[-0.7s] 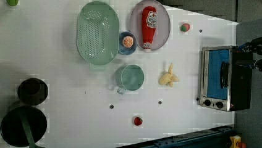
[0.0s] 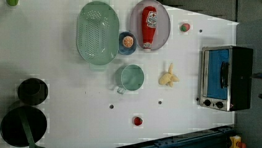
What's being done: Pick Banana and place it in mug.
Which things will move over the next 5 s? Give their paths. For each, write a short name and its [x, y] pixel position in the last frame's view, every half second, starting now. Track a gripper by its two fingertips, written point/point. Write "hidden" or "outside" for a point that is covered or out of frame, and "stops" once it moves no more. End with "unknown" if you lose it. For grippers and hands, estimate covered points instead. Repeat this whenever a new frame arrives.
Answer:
yellow plush peeled banana: [169, 77] [169, 77] [169, 77] [170, 77] [173, 76] [187, 73] [199, 72] [192, 74] [182, 77] [159, 81] [144, 80]
black robot gripper: [252, 76]/[258, 96] [200, 78]/[210, 91] [172, 79]/[183, 89] [164, 79]/[172, 86] [162, 78]/[168, 82] [177, 77]/[182, 81] [188, 78]/[193, 82] [180, 82]/[185, 86] [169, 87]/[175, 90] [147, 89]/[153, 91] [135, 87]/[140, 90]

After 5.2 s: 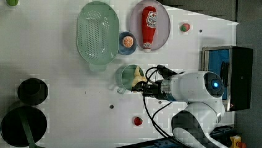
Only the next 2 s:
yellow plush peeled banana: [140, 81] [133, 79] [131, 79] stops
black robot gripper: [132, 88]/[137, 90] [138, 81]/[151, 88] [188, 67]/[201, 81] [233, 64]/[242, 84] [250, 72]/[257, 93]

